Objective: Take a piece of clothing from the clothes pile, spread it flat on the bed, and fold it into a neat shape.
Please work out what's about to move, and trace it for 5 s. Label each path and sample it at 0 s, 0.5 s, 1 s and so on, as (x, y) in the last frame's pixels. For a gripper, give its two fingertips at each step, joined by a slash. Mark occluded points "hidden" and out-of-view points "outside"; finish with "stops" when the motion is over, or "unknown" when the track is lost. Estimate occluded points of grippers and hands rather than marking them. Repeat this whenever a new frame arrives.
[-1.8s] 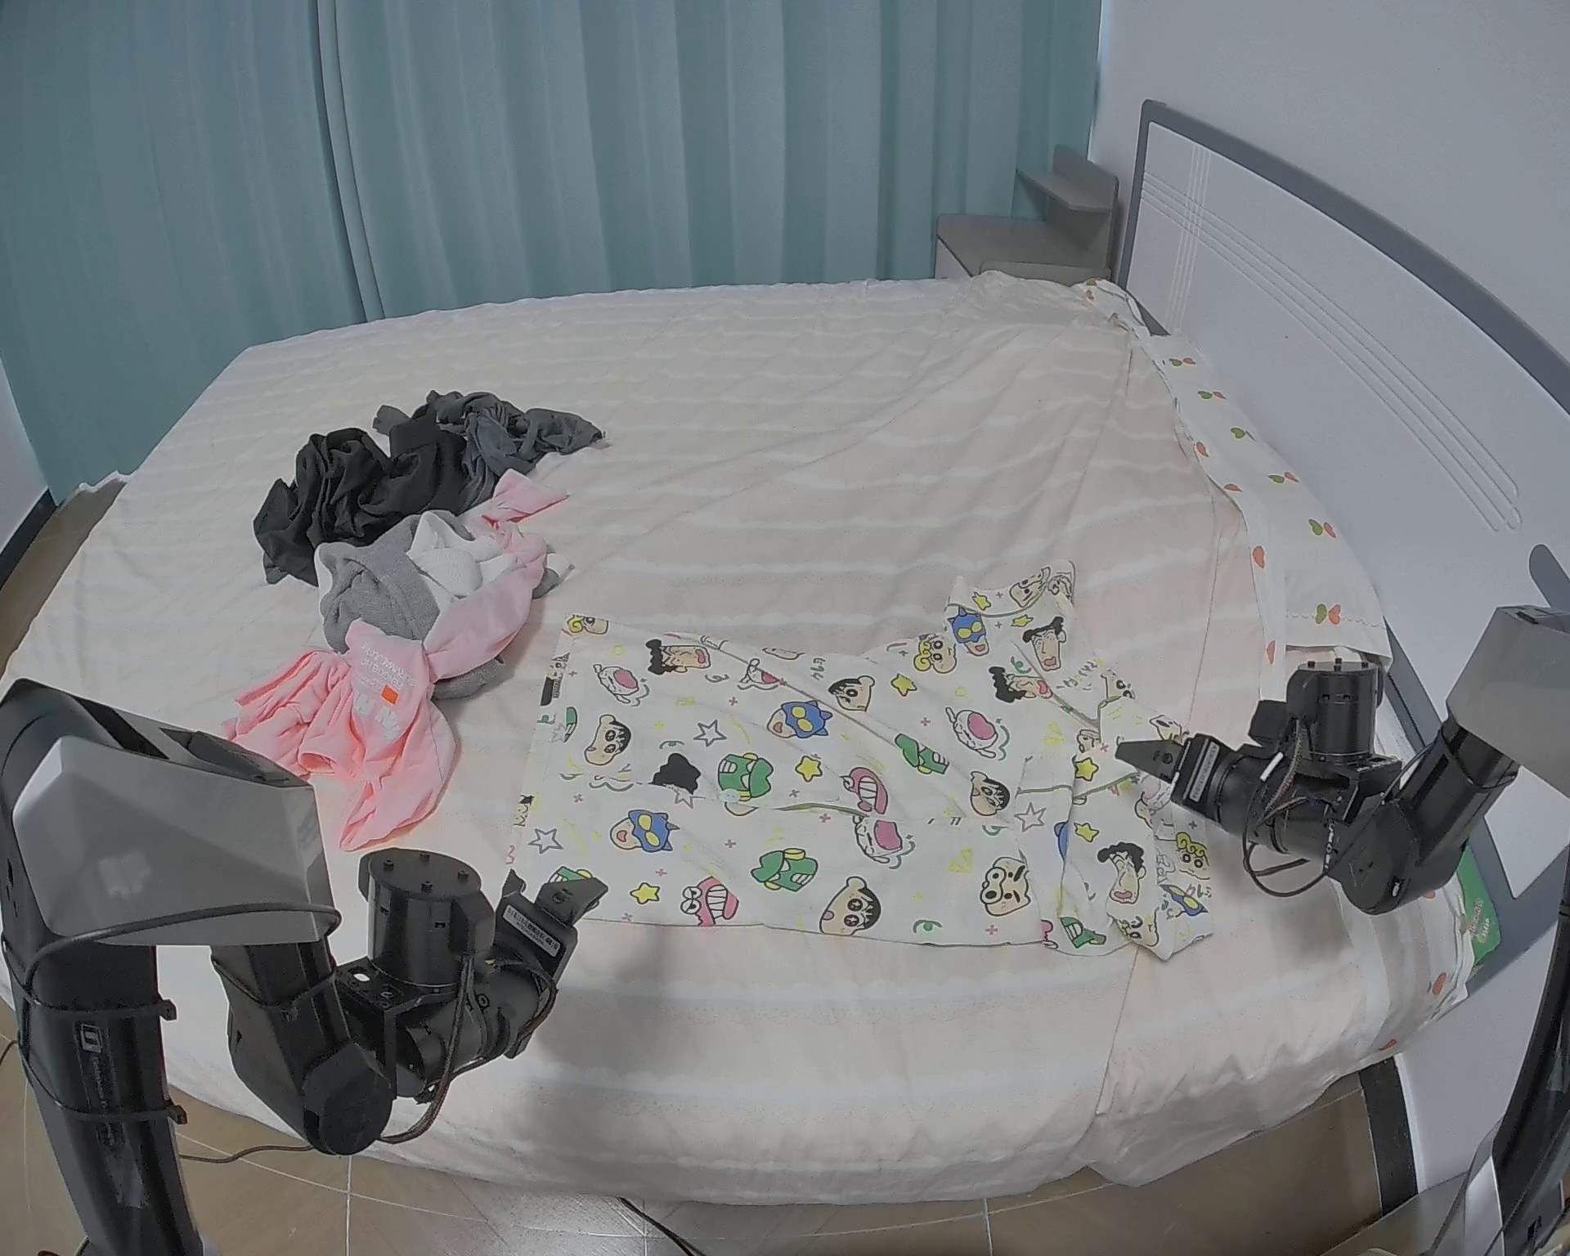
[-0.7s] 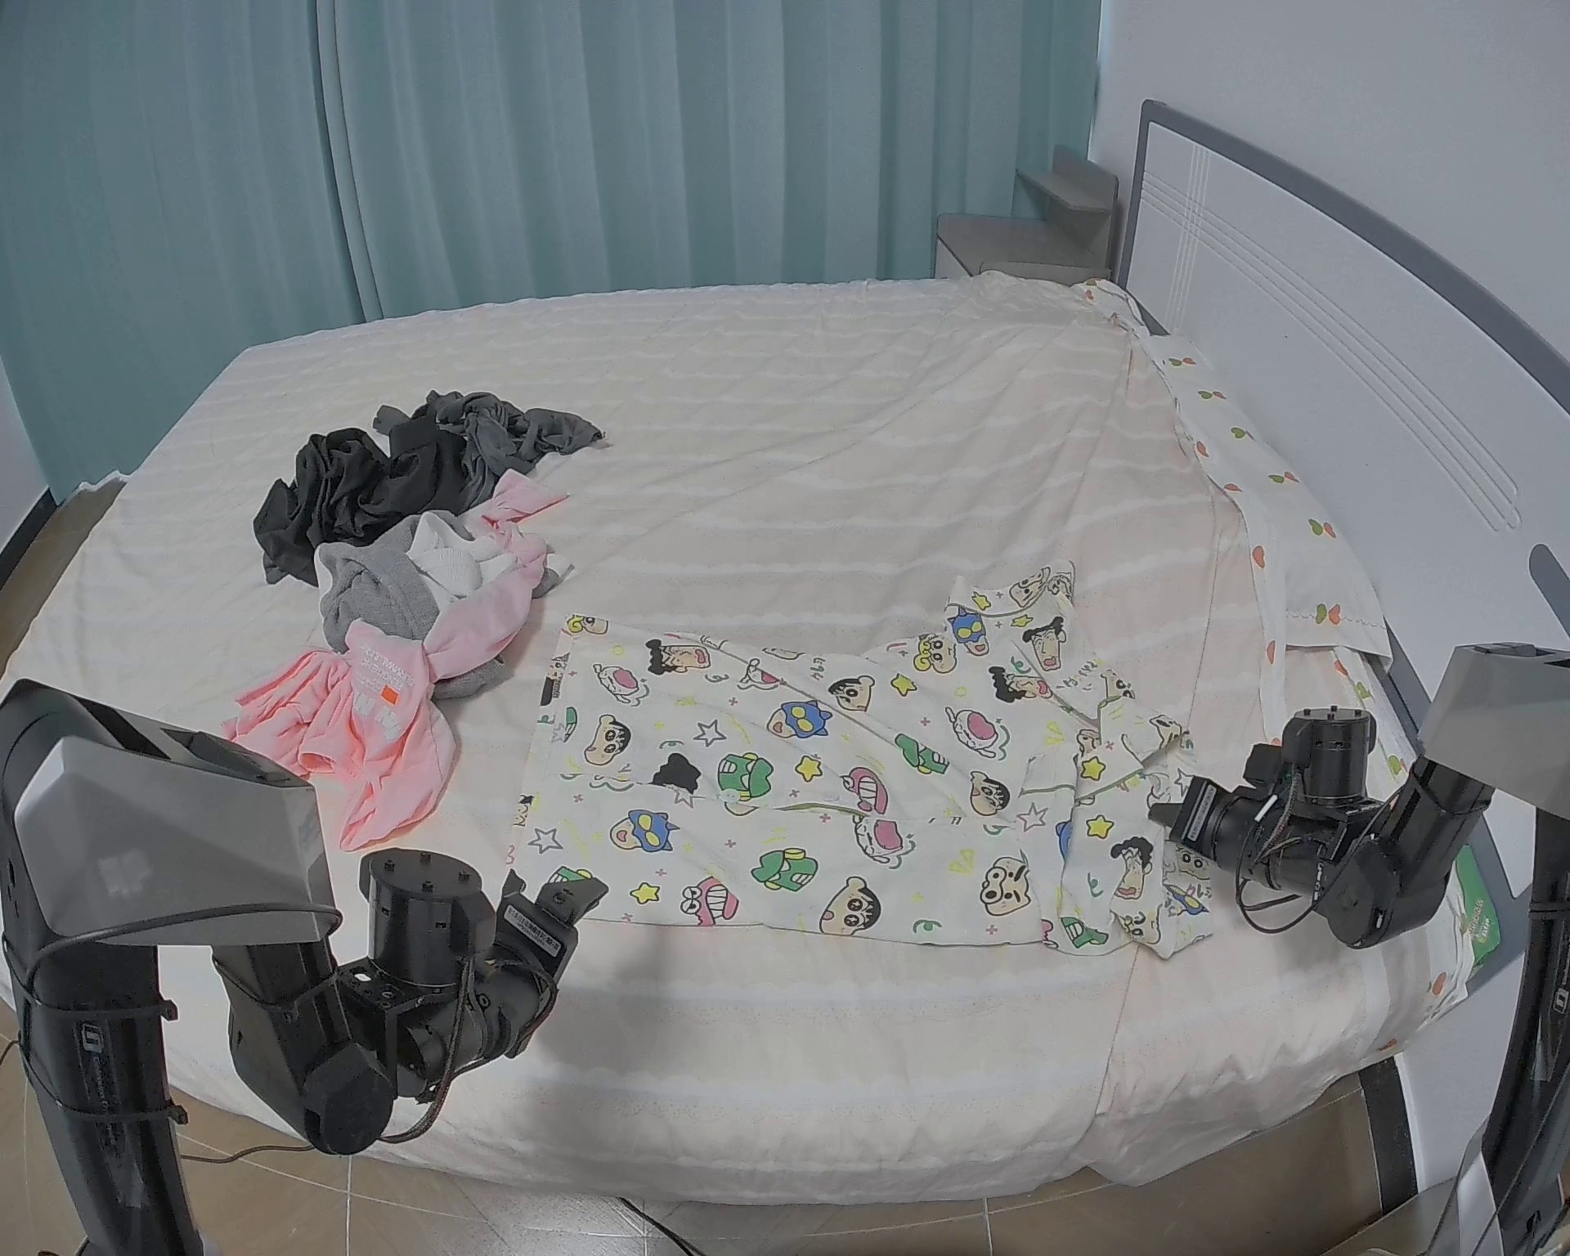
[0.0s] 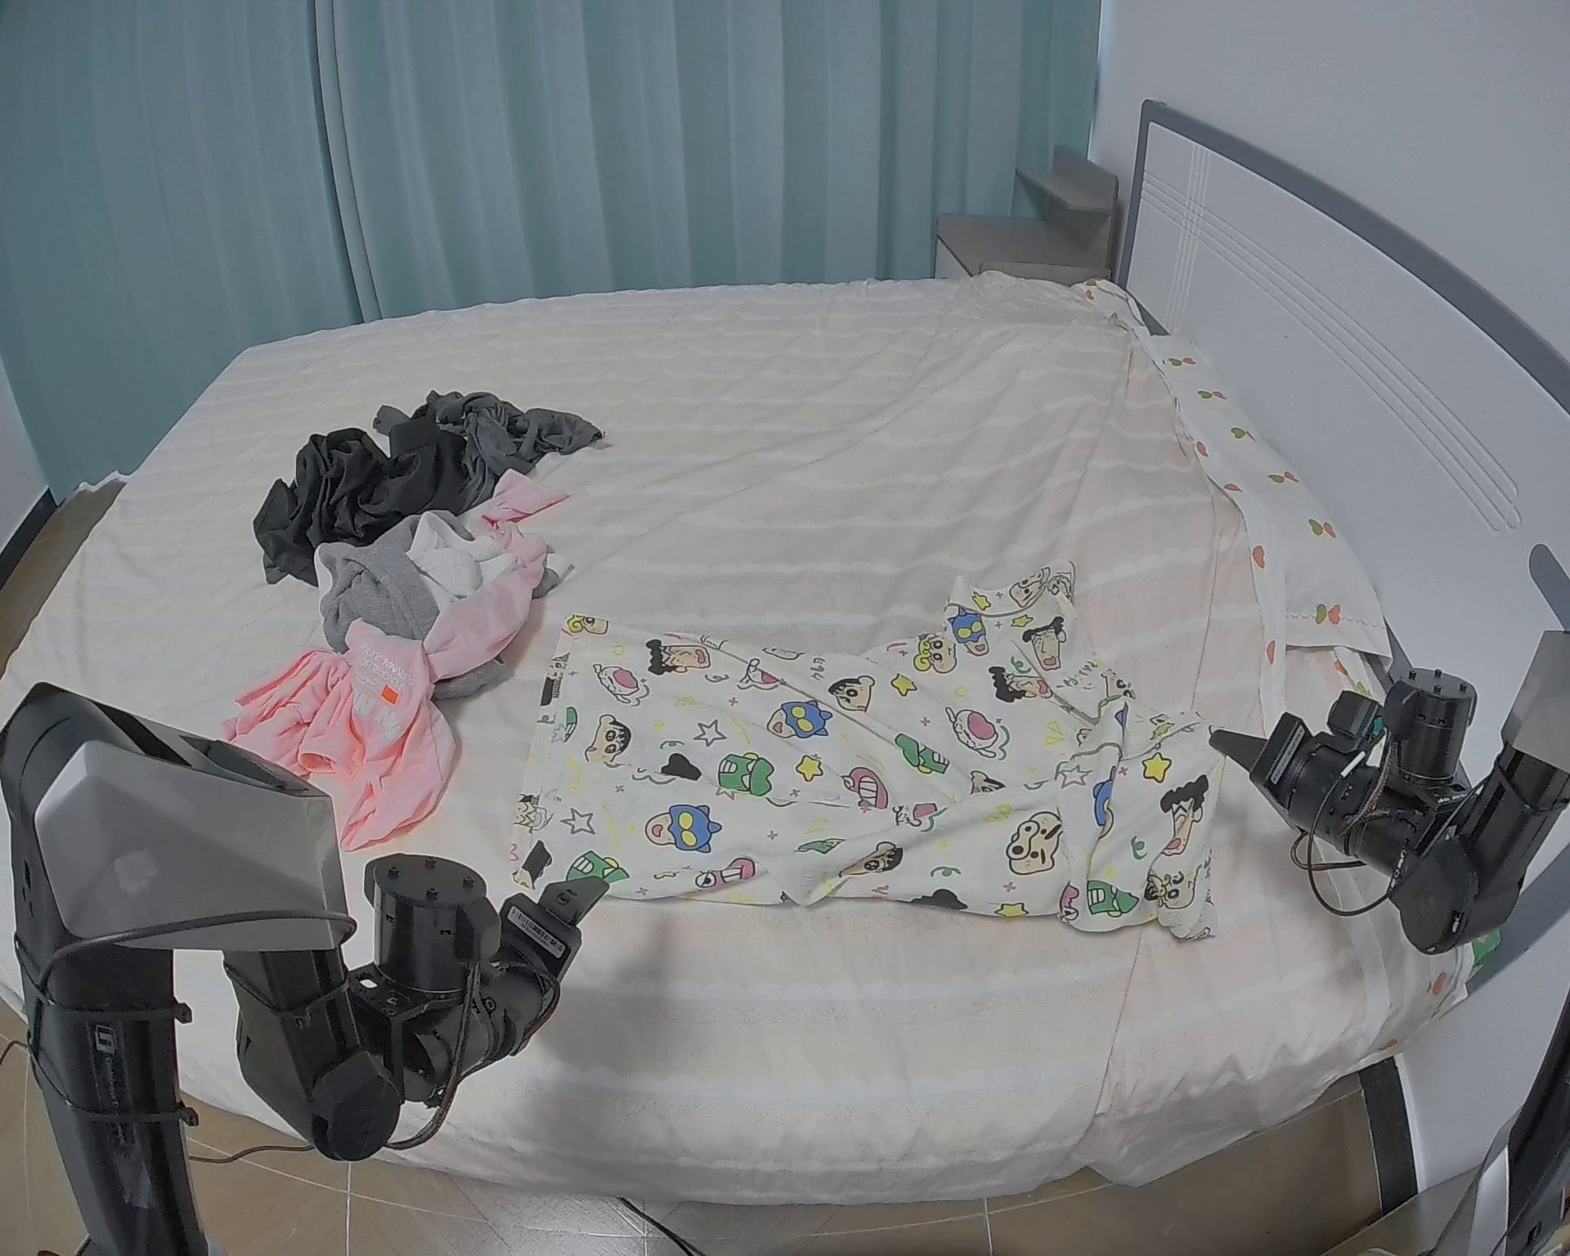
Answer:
white cartoon-print shirt: (873, 773) (876, 778) (876, 780) (876, 782) (876, 782) (876, 782) (876, 782) (876, 782) (876, 786) (878, 804) (881, 853)
robot's right gripper: (1217, 724)/(1219, 726) (1203, 806)/(1205, 808) (1217, 855)/(1219, 857) (1201, 786)/(1260, 822) (1103, 787)/(1175, 814) (1022, 834)/(1101, 852) (976, 777)/(1053, 804) (1103, 746)/(1158, 804) (1163, 760)/(1205, 829) (1159, 768)/(1202, 837) (1156, 773)/(1199, 841)

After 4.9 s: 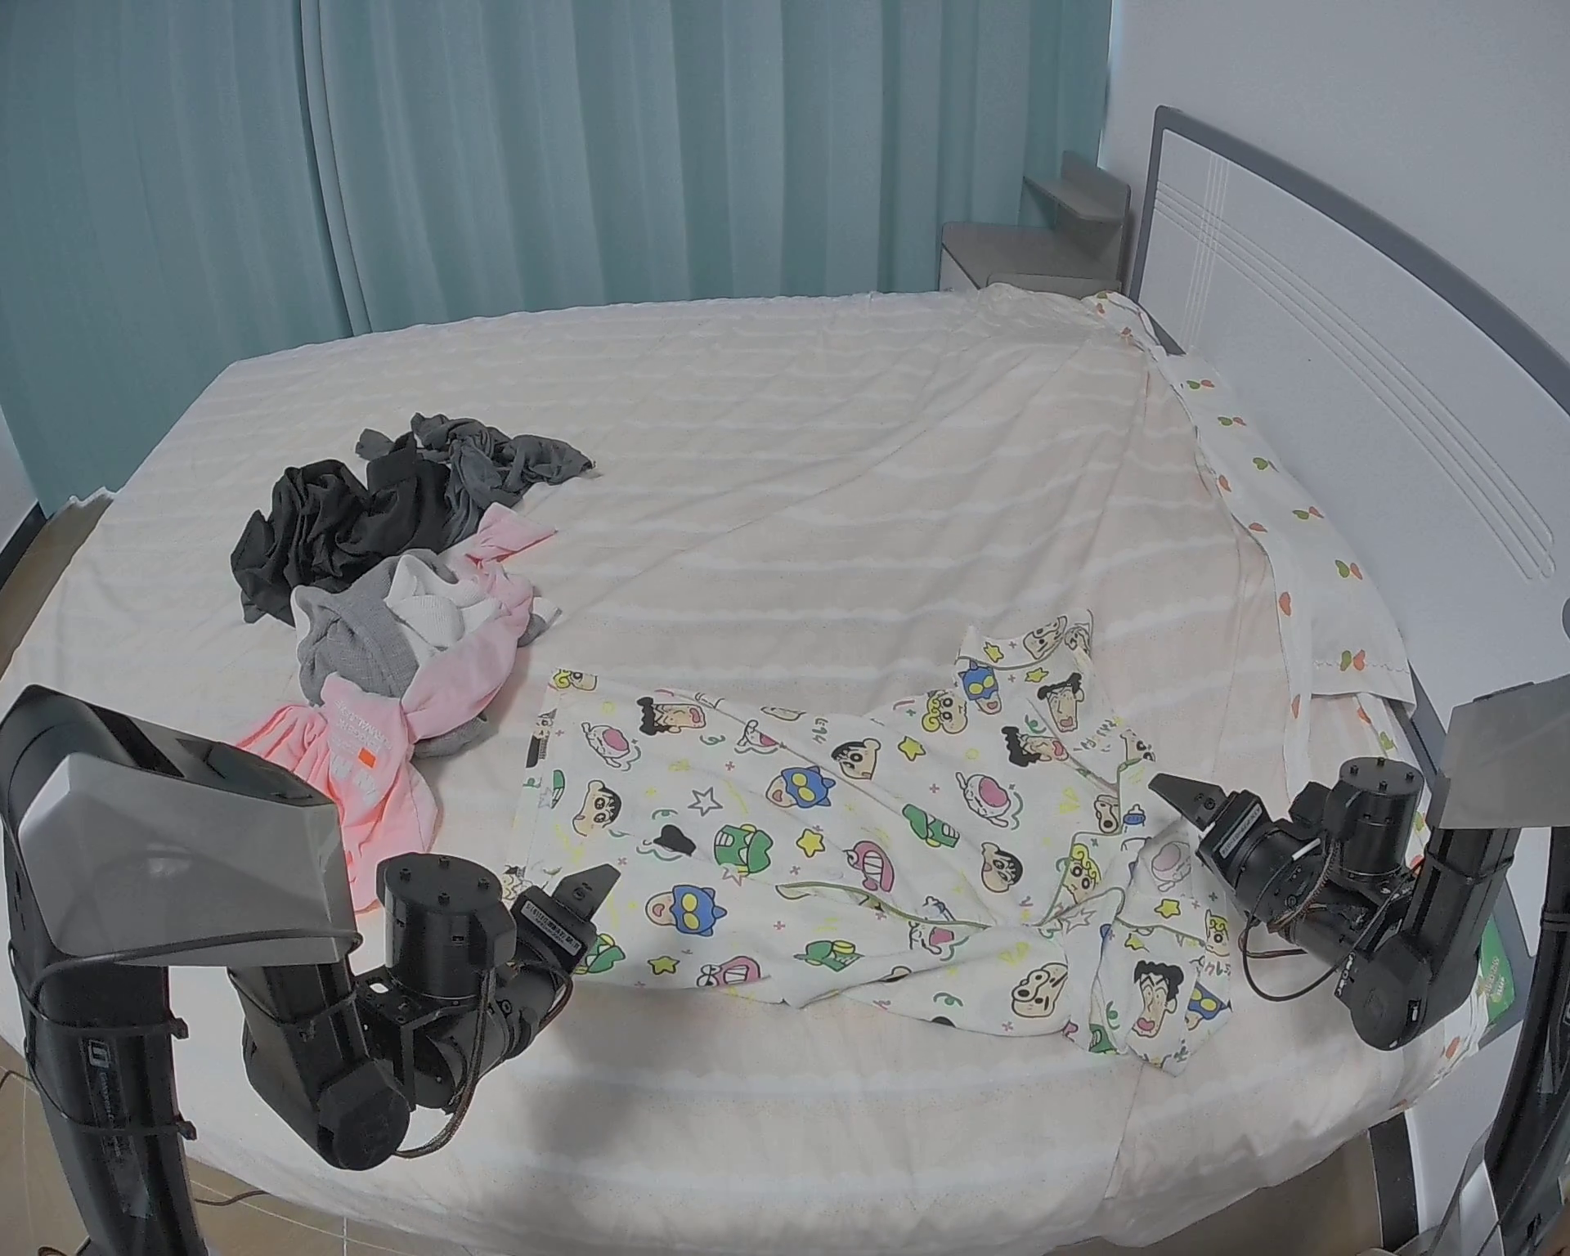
robot's left gripper: (548, 960)/(606, 871) (501, 915)/(569, 835) (477, 913)/(578, 895) (524, 881)/(627, 869) (537, 906)/(637, 897) (574, 909)/(594, 907) (556, 924)/(560, 924) (534, 923)/(538, 923) (511, 927)/(517, 927) (469, 938)/(569, 925) (503, 902)/(597, 887)

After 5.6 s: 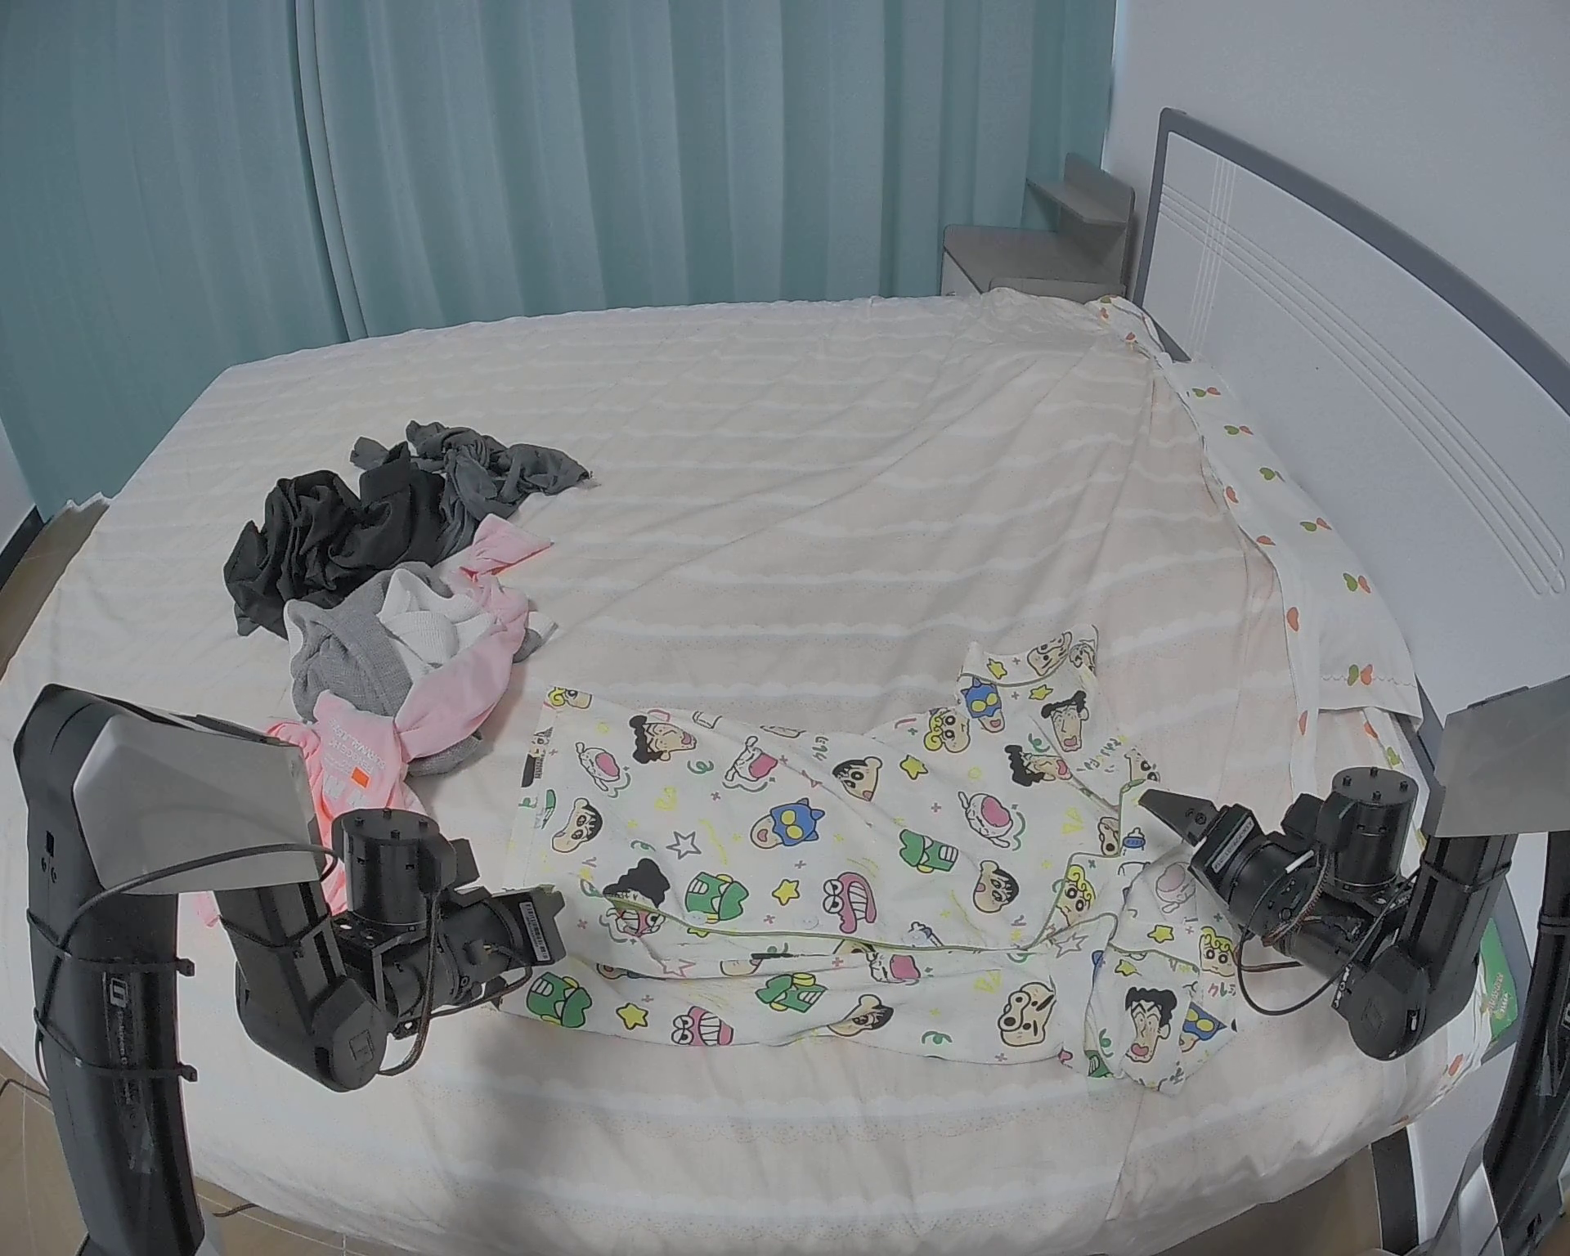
robot's left gripper: (548, 895)/(552, 894) (513, 881)/(517, 880) (480, 890)/(485, 889) (461, 890)/(539, 871) (488, 899)/(577, 881) (527, 890)/(531, 889) (496, 887)/(500, 885) (483, 883)/(487, 882) (480, 891)/(566, 867) (540, 890)/(560, 884) (522, 885)/(526, 884)

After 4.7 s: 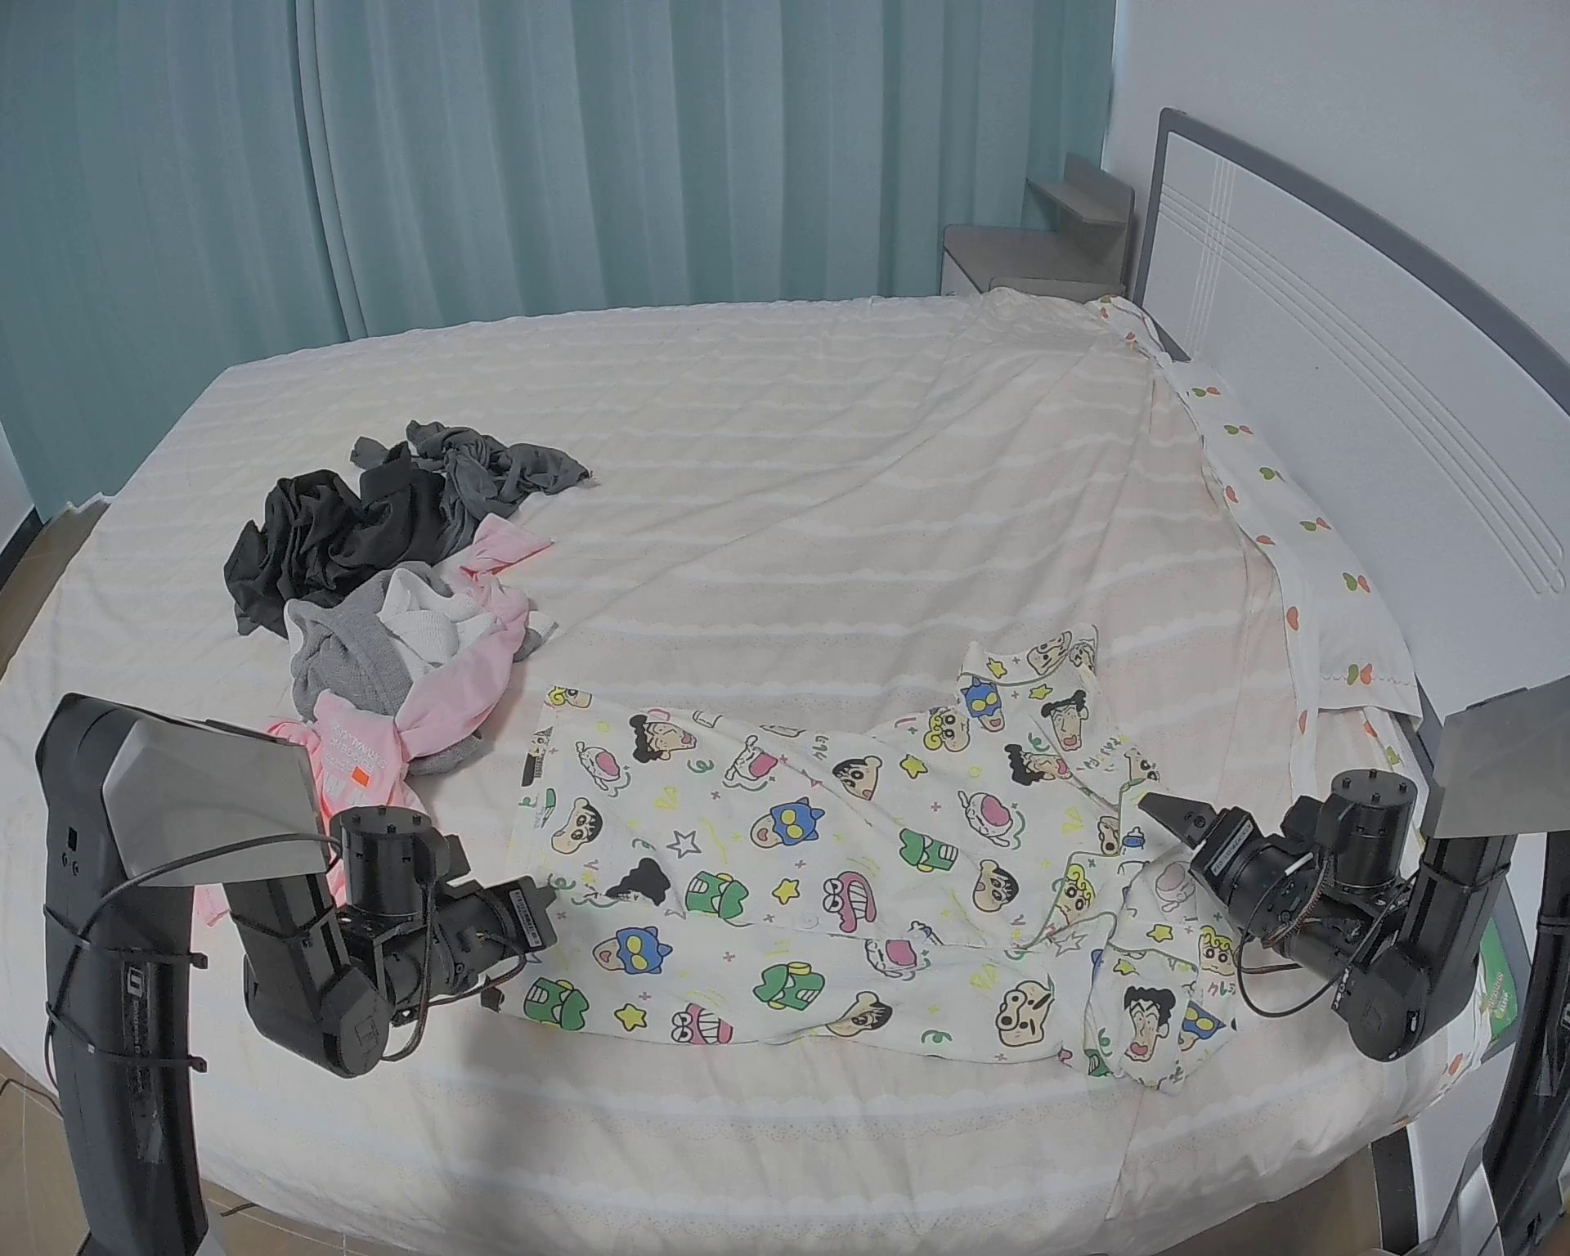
white cartoon-print shirt: (866, 878) (864, 878) (861, 876) (863, 878) (863, 878) (862, 862) (859, 811) (859, 785) stops
robot's left gripper: (540, 888)/(543, 887) (513, 889)/(517, 888) (487, 892)/(491, 891) (469, 897)/(511, 881) (439, 926)/(506, 866) (454, 945)/(504, 866) (480, 978)/(532, 902) (490, 1001)/(546, 928) stops
robot's right gripper: (1147, 790)/(1193, 857) (1147, 791)/(1193, 857) (1146, 791)/(1193, 857) (1147, 792)/(1193, 858) (1151, 793)/(1198, 858) (1143, 811)/(1197, 861) (1064, 891)/(1128, 926) (1010, 914)/(1080, 946) (1049, 837)/(1119, 883) (1097, 809)/(1162, 862) (1126, 747)/(1183, 810)

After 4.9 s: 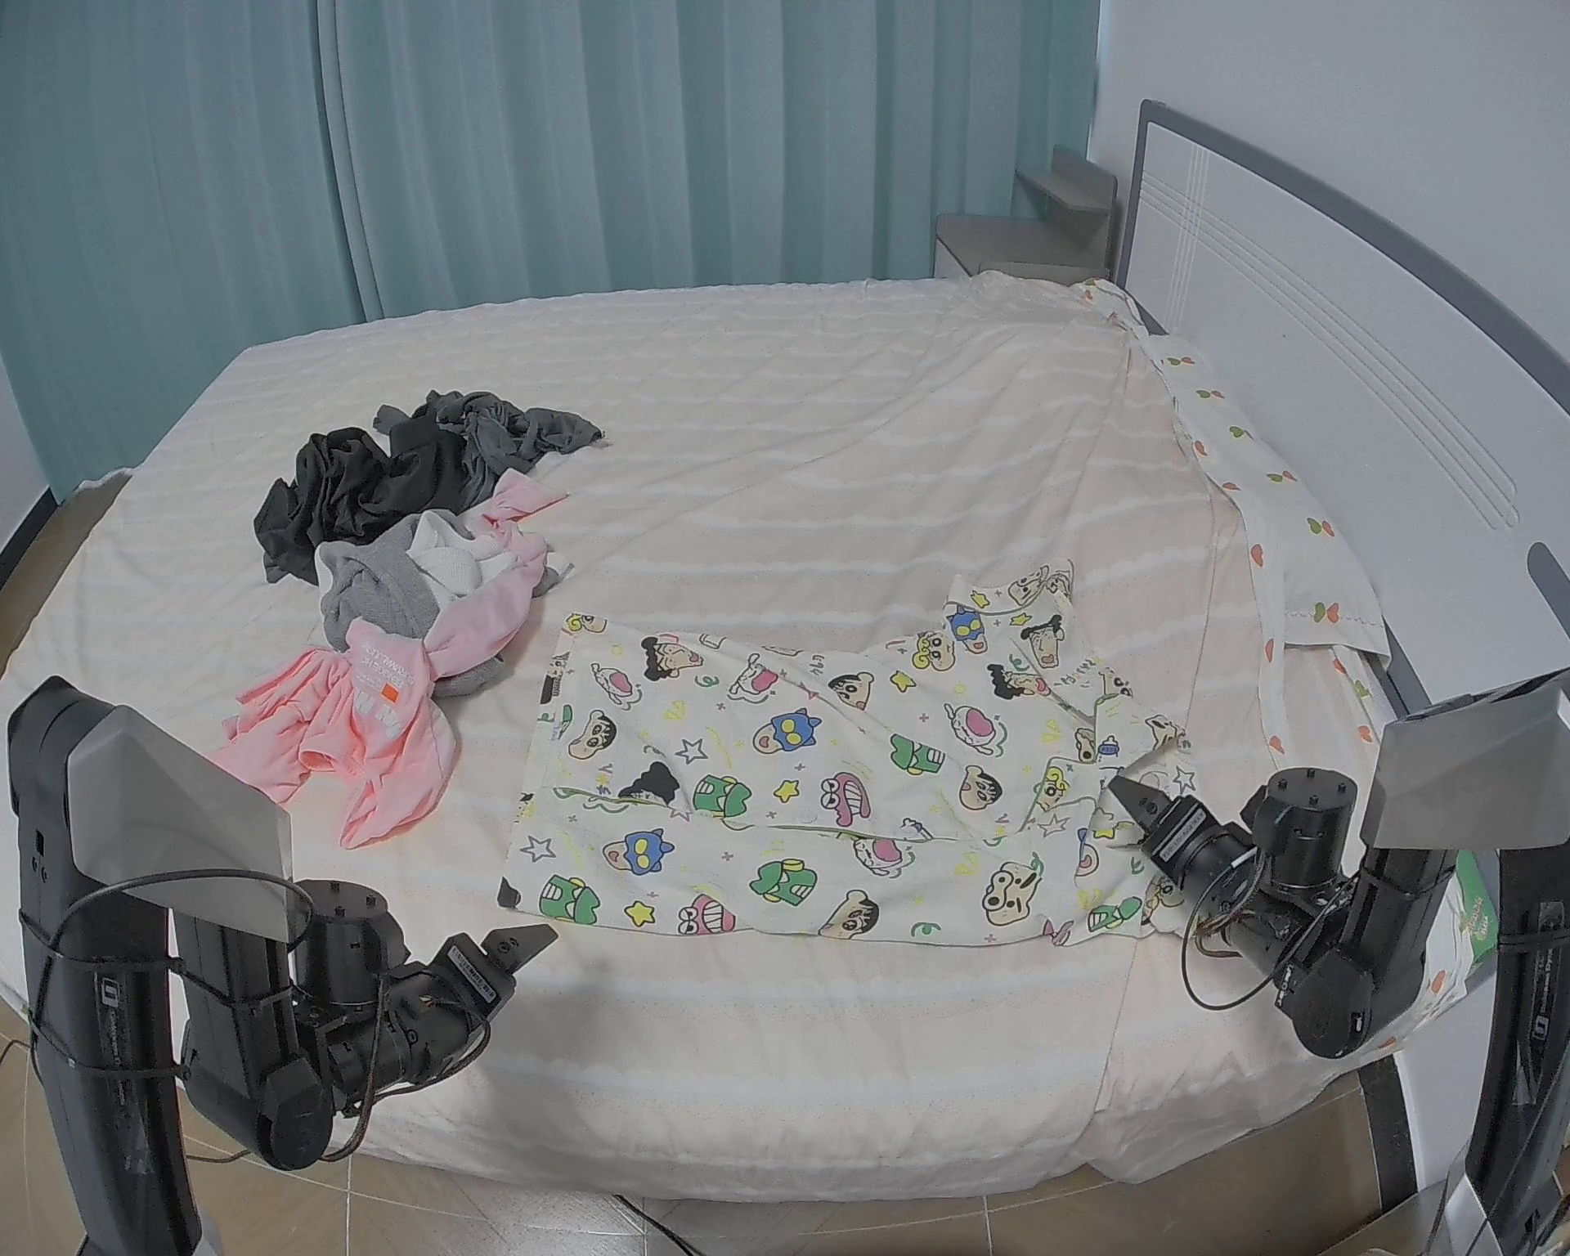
robot's right gripper: (1122, 762)/(1178, 827) (1146, 748)/(1212, 801) (1082, 767)/(1159, 801) (1024, 765)/(1104, 789) (1069, 751)/(1072, 752) (1083, 692)/(1087, 693) (1090, 640)/(1094, 640) (1090, 645)/(1095, 645) (1062, 688)/(1067, 688) (1014, 691)/(1096, 710) (1058, 728)/(1128, 750)

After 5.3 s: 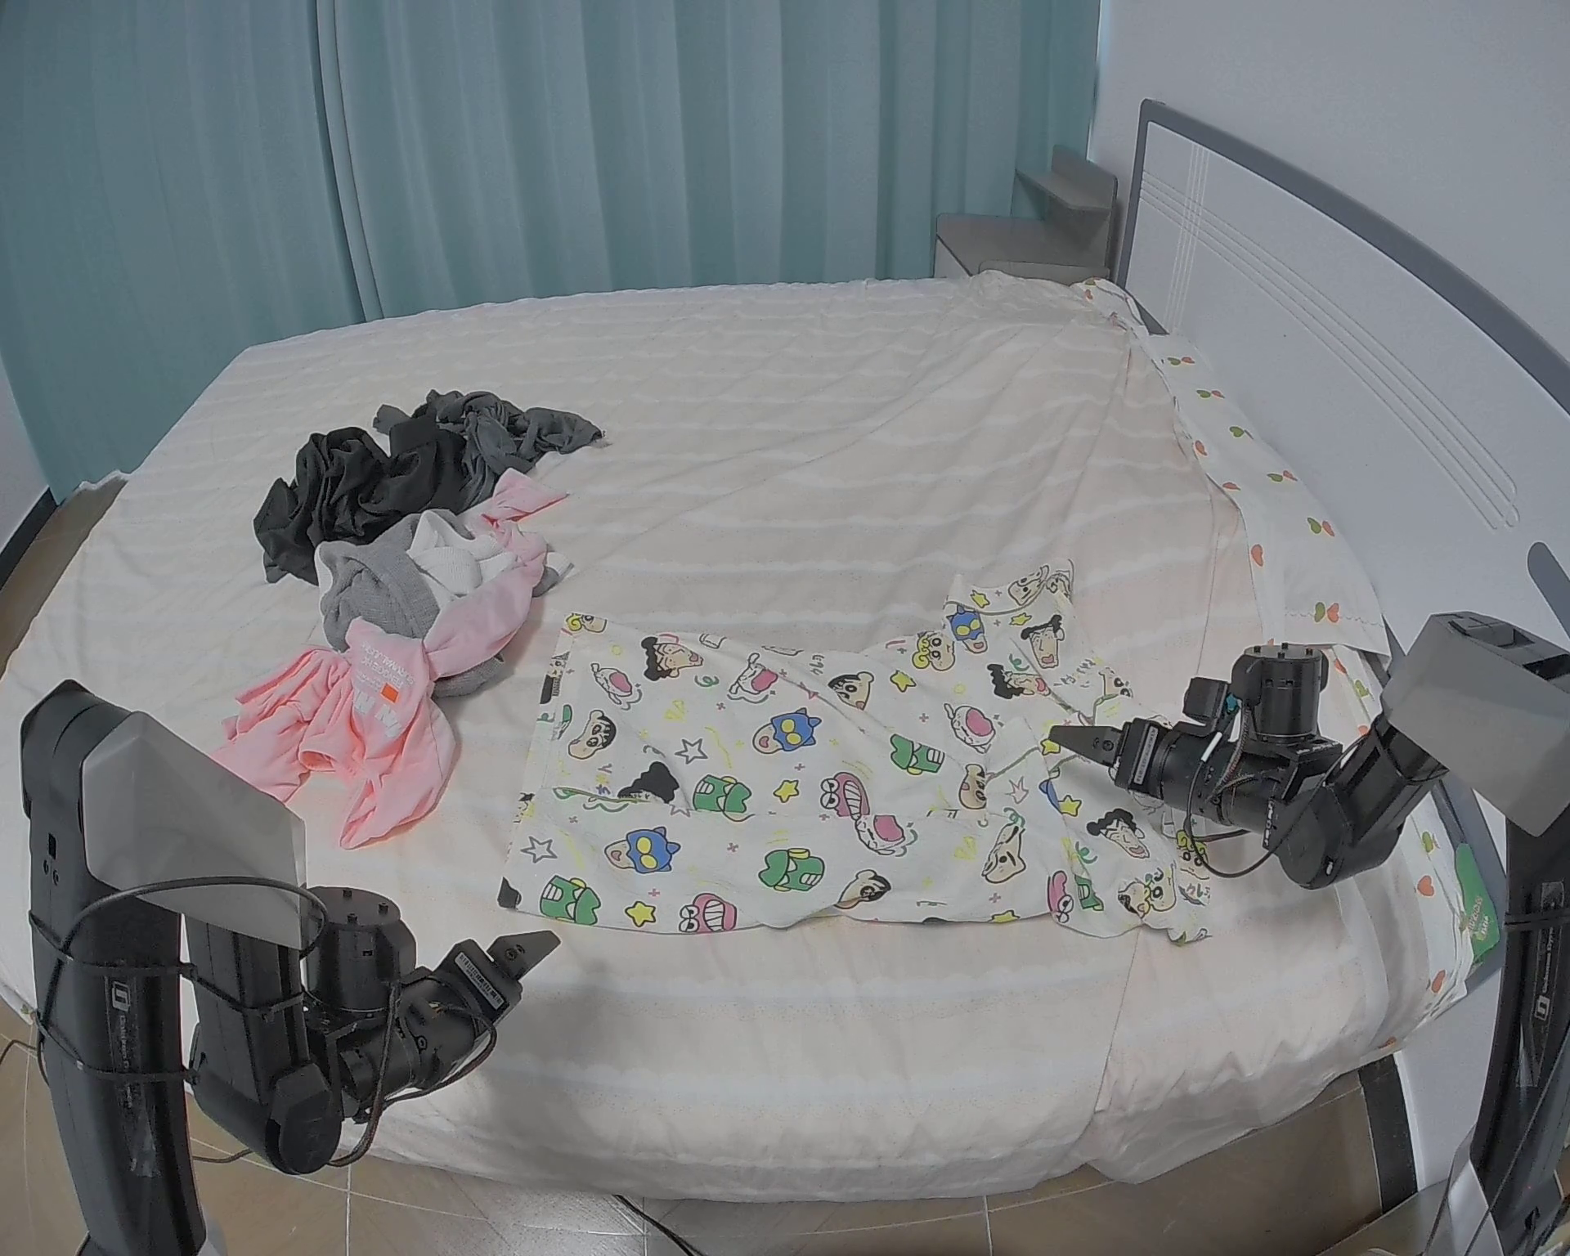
robot's right gripper: (1050, 721)/(1117, 744) (1042, 711)/(1107, 734) (1059, 723)/(1087, 735) (1095, 718)/(1098, 720) (1140, 665)/(1142, 667) (1158, 661)/(1161, 663) (1155, 692)/(1157, 694) (1153, 719)/(1155, 720) (1159, 666)/(1162, 668) (1159, 667)/(1162, 669) (1139, 648)/(1196, 688)

